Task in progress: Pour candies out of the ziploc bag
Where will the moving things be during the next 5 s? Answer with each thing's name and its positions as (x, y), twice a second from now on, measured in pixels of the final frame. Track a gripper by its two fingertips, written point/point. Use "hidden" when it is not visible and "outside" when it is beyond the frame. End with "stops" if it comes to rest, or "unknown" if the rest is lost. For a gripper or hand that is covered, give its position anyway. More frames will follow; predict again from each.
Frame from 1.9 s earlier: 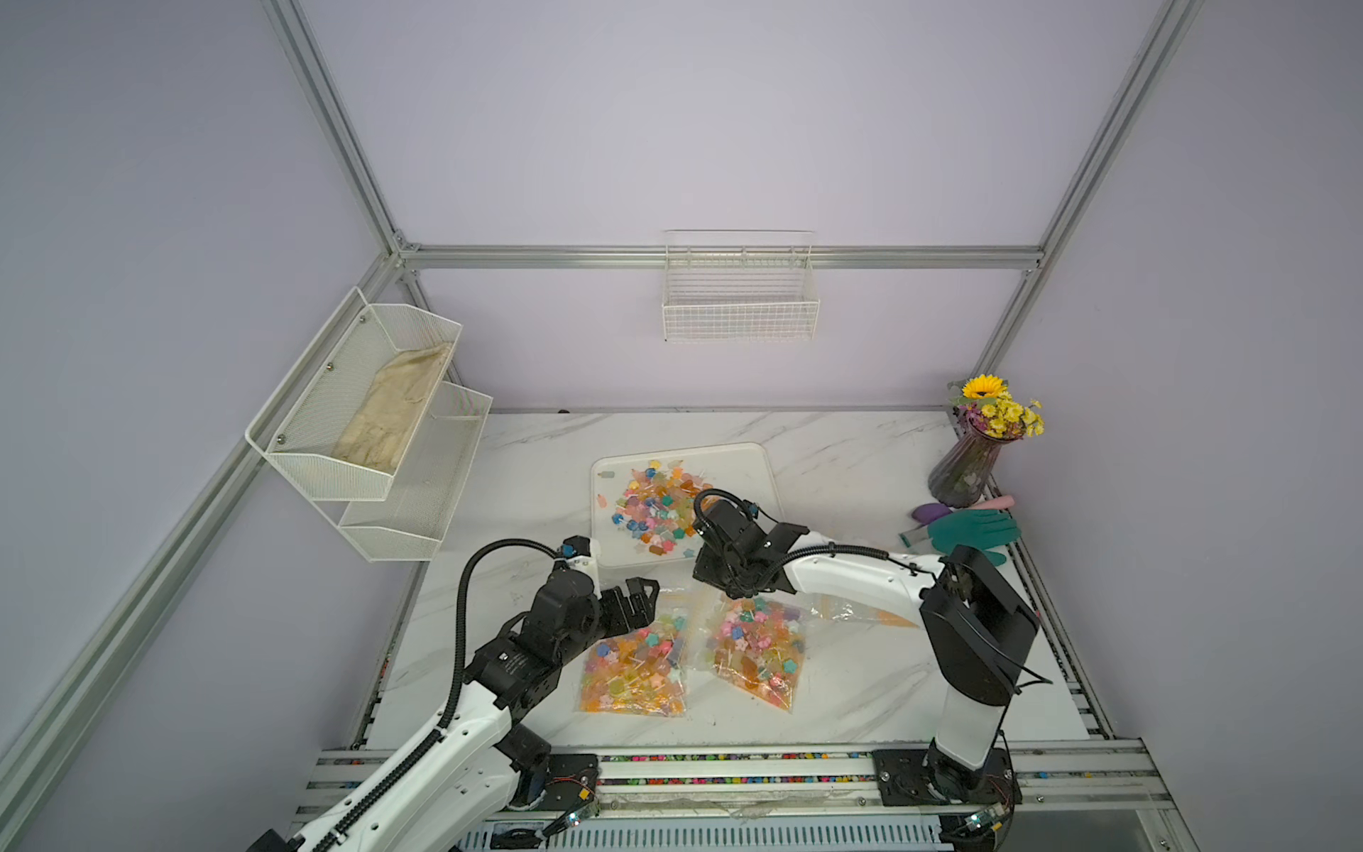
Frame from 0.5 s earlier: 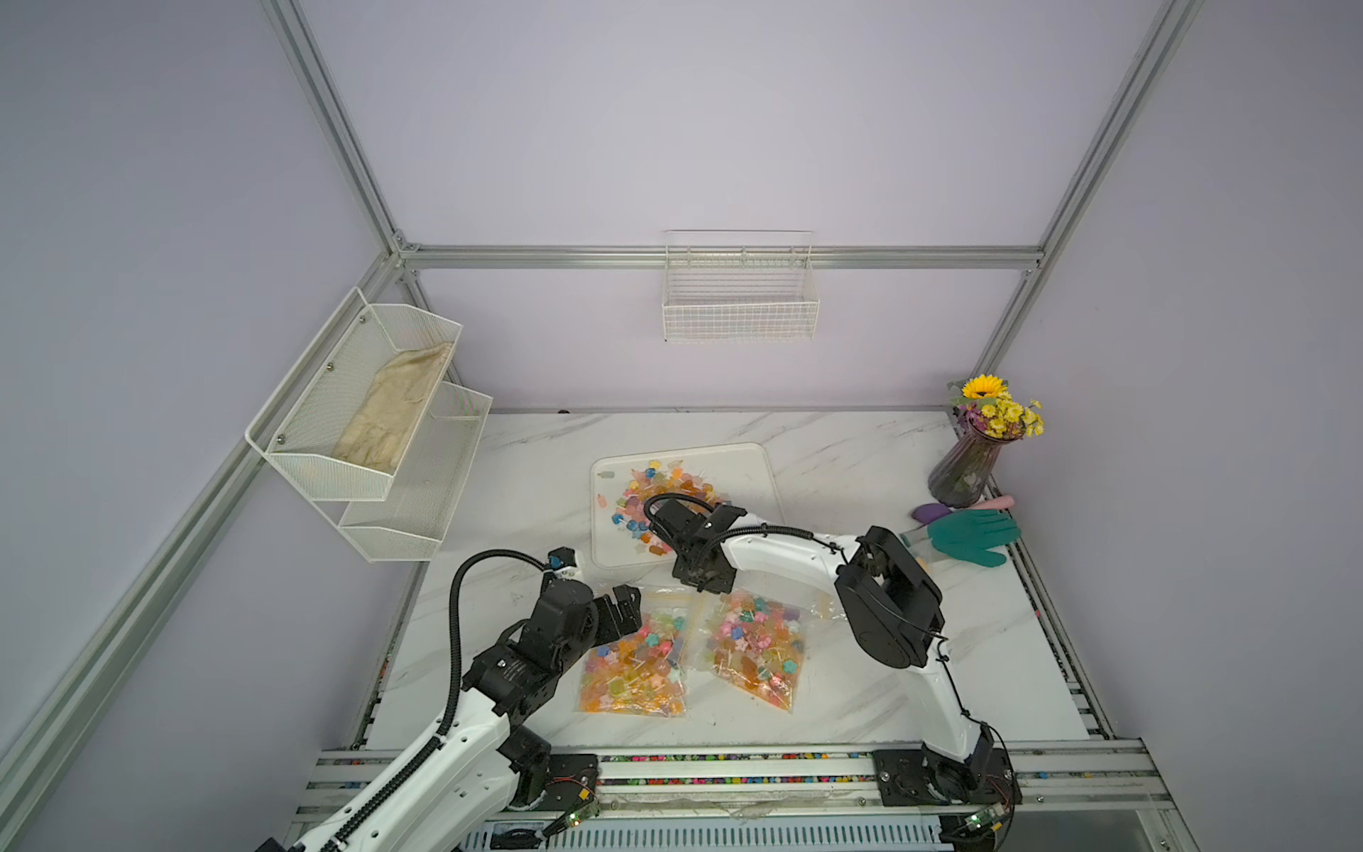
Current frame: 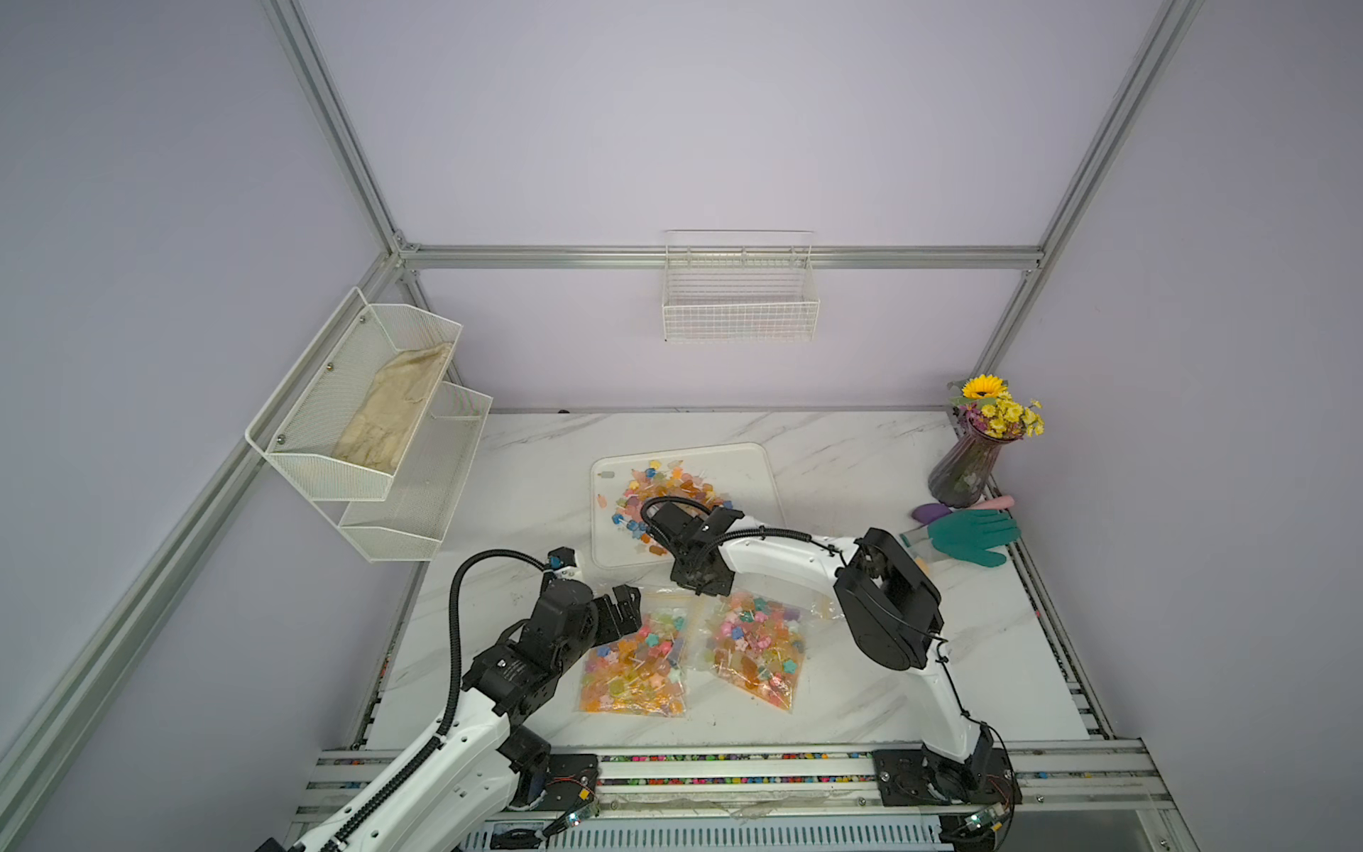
robot's left gripper: (589, 608)/(638, 593) (589, 609)/(638, 594) (589, 609)/(637, 593) (604, 614)/(645, 601) (613, 618)/(655, 606) (608, 617)/(651, 604) (604, 614)/(648, 600) (604, 614)/(648, 600) (603, 613)/(647, 600) (616, 618)/(654, 606) (654, 621)/(677, 615)
robot's right gripper: (695, 580)/(704, 582) (695, 586)/(698, 587) (696, 591)/(697, 591) (701, 596)/(701, 596) (688, 596)/(698, 598) (681, 594)/(697, 598) (687, 601)/(702, 604) stops

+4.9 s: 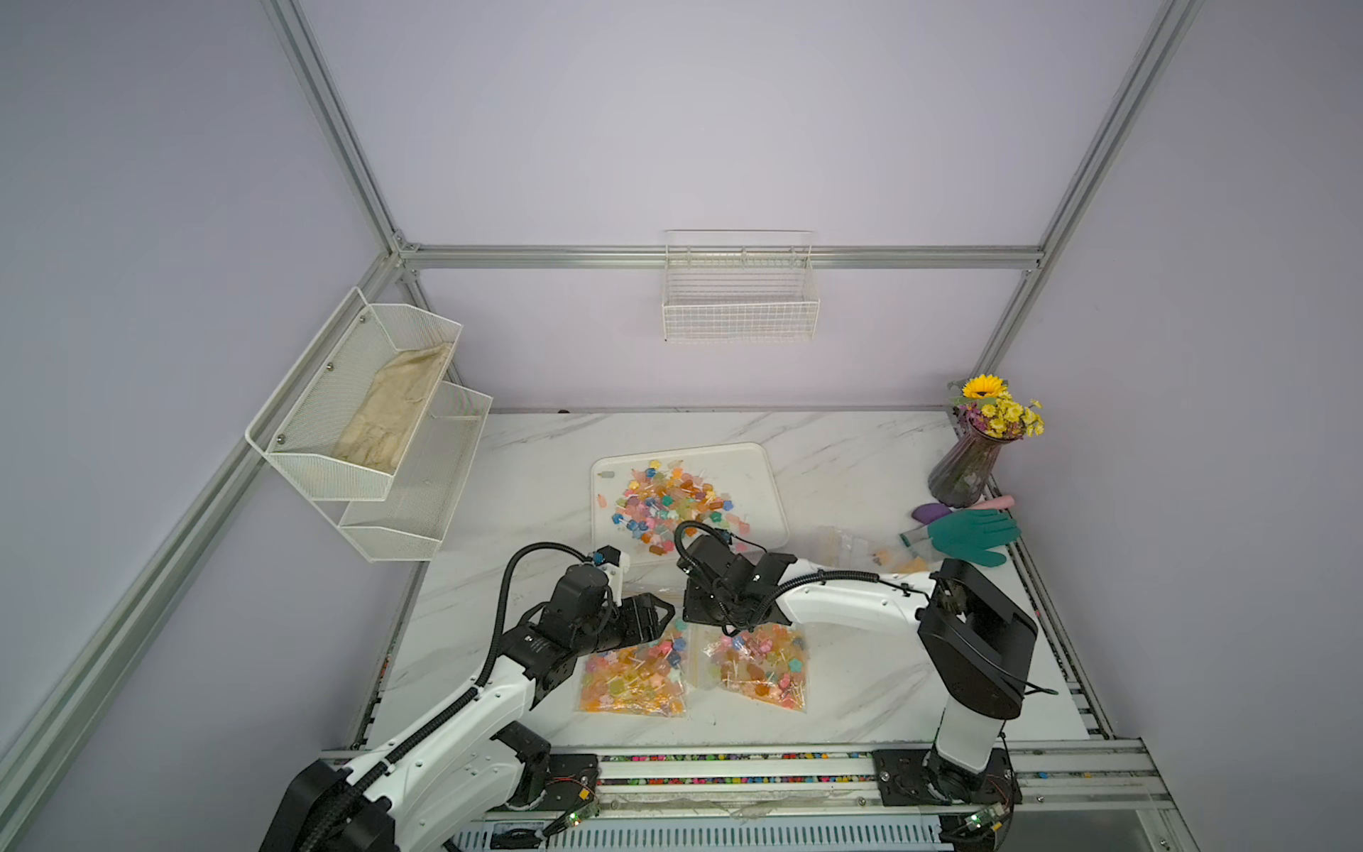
robot's left gripper: (648, 618)/(674, 611) (673, 630)/(689, 626) (686, 633)/(698, 630) stops

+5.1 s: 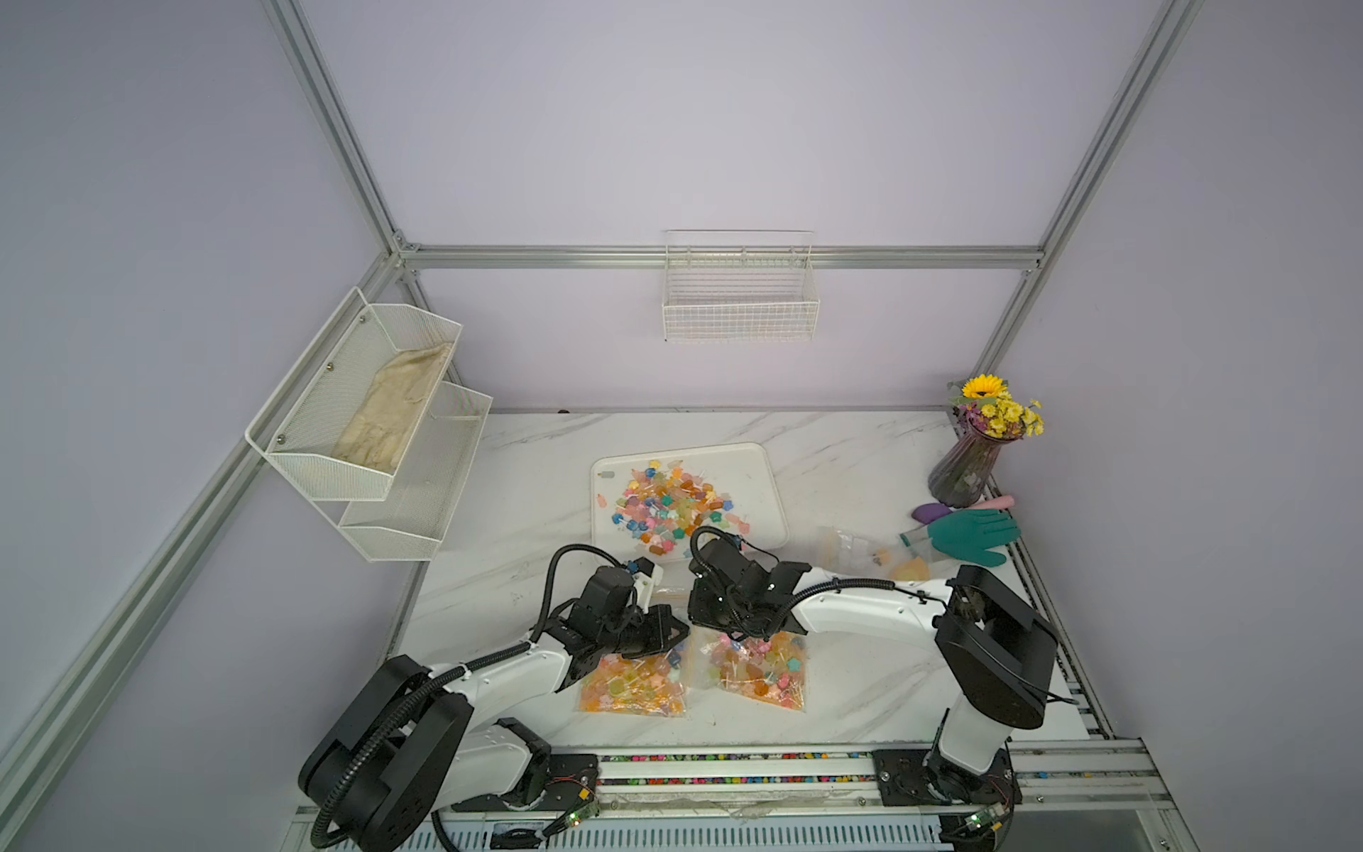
robot's right gripper: (689, 610)/(700, 612) (689, 617)/(695, 618) (693, 619)/(693, 619) (702, 622)/(702, 622) (715, 629)/(715, 629) (703, 622)/(703, 622) (703, 622)/(703, 622) (703, 622)/(703, 622) (704, 623)/(704, 623) (710, 623)/(710, 623) (720, 624)/(720, 624)

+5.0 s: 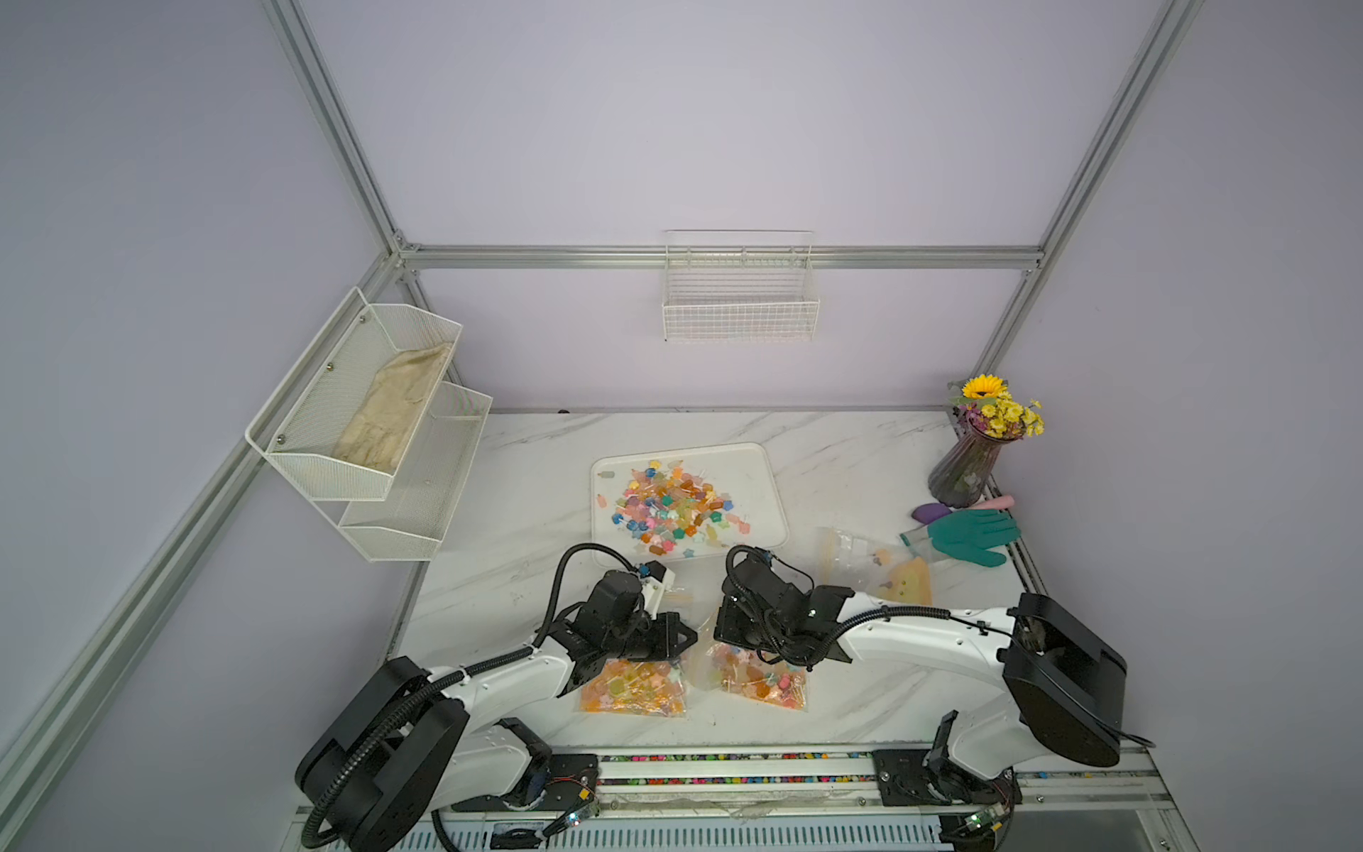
robot's left gripper: (695, 639)/(696, 639) (690, 640)/(691, 640) (683, 641)/(684, 641) (680, 642)/(681, 642) (652, 625)/(693, 622) (669, 614)/(709, 615) (690, 614)/(722, 613) (703, 608)/(733, 604) (705, 595)/(726, 591) (708, 596)/(715, 595) (710, 595)/(711, 594)
robot's right gripper: (720, 624)/(720, 624) (728, 620)/(728, 620) (732, 612)/(732, 612) (733, 599)/(733, 599) (719, 598)/(731, 599) (749, 562)/(776, 574) (774, 581)/(800, 597) (778, 583)/(803, 599) (781, 583)/(806, 600) (781, 582)/(807, 599) (776, 596)/(804, 614)

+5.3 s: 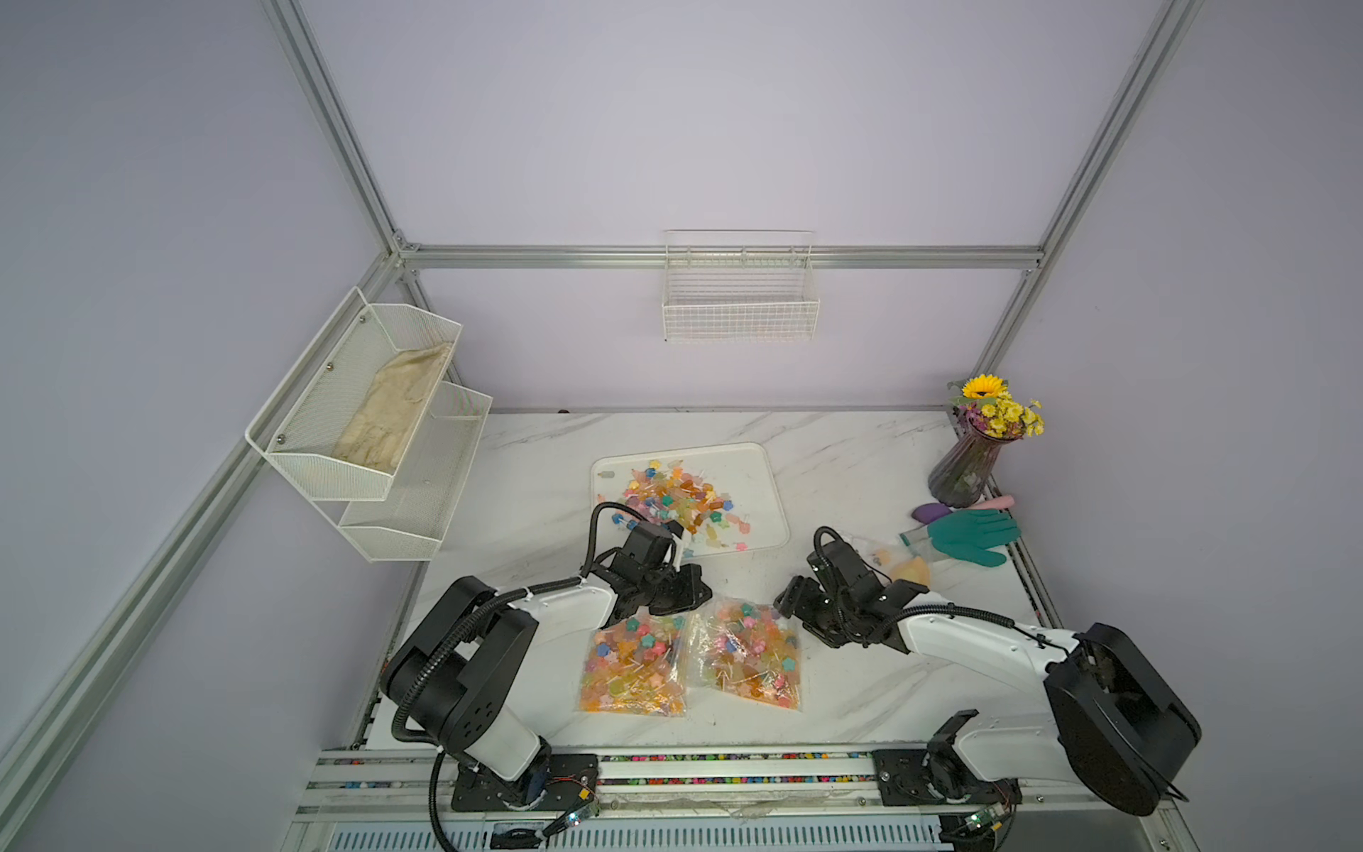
ziploc bag of colorful candies: (750, 650) (750, 650) (749, 649) (748, 645) (751, 633) (747, 620) stops
robot's left gripper: (710, 595)/(711, 594) (710, 594)/(711, 594) (707, 590)/(718, 587) (713, 589)/(714, 589) (716, 577)/(717, 577) (716, 565)/(718, 565) (717, 566)/(729, 564) (719, 563)/(734, 560) (729, 554)/(741, 552) stops
robot's right gripper: (777, 603)/(806, 622) (772, 594)/(794, 609) (781, 600)/(787, 604) (785, 602)/(785, 602) (789, 586)/(789, 586) stops

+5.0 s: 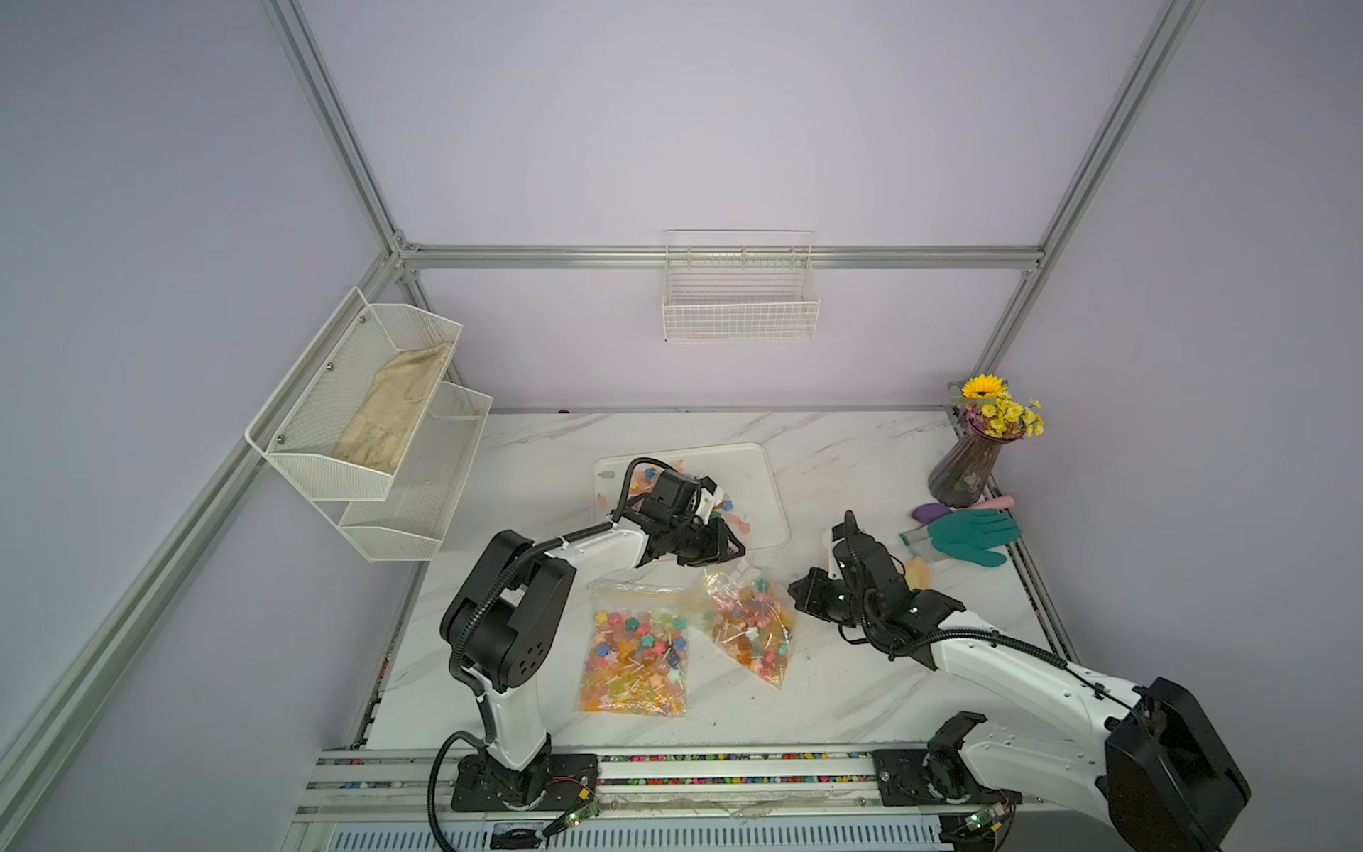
ziploc bag of colorful candies: (750, 620) (753, 616) (757, 602) (763, 578) (765, 547) (759, 519) (758, 499) (761, 486) (759, 476) (752, 466) (747, 458)
robot's left gripper: (736, 554)/(745, 551) (742, 548)/(742, 548) (746, 533)/(746, 532) (753, 511)/(754, 510) (752, 485)/(753, 485) (738, 459)/(738, 459) (735, 449)/(736, 448) (730, 442)/(731, 442) (722, 439)/(723, 438) (714, 427)/(714, 426) (712, 440)/(712, 439)
robot's right gripper: (791, 589)/(791, 589) (793, 589)/(794, 589) (798, 580)/(798, 580) (797, 558)/(797, 558) (789, 518)/(789, 519) (791, 487)/(791, 487) (794, 461)/(794, 462) (784, 443)/(784, 443) (770, 433)/(770, 433) (762, 419)/(762, 419) (748, 407)/(748, 407)

